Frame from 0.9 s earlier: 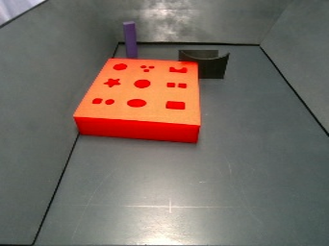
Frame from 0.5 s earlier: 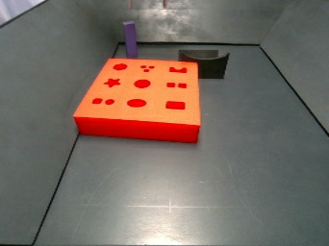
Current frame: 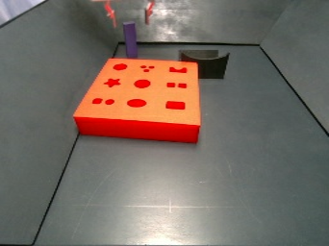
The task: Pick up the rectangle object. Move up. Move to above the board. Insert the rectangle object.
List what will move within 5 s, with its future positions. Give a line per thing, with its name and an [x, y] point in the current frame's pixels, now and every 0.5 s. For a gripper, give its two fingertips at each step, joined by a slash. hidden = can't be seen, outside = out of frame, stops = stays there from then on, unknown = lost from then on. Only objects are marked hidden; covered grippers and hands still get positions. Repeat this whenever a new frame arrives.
purple rectangular block: [131, 41] [131, 41] [129, 41] [127, 40] [126, 32] [125, 23] hidden hidden hidden hidden hidden
gripper: [145, 25]/[117, 28] [144, 32]/[117, 35] [135, 34]/[124, 36] [133, 34]/[121, 35] [132, 32]/[120, 34] [131, 18]/[119, 20] [128, 4]/[116, 5] outside outside outside outside

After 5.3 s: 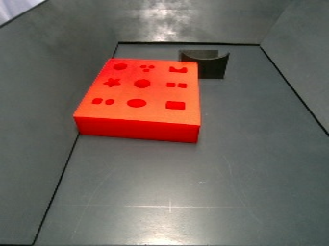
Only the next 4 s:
purple rectangular block: hidden hidden hidden [178, 13] [182, 45] [184, 72] [182, 80] [177, 90] [176, 101]
gripper: outside outside outside outside [201, 41]/[177, 40] [196, 71]/[175, 70] [195, 76]/[173, 75] [187, 86]/[167, 85] [186, 100]/[167, 99]

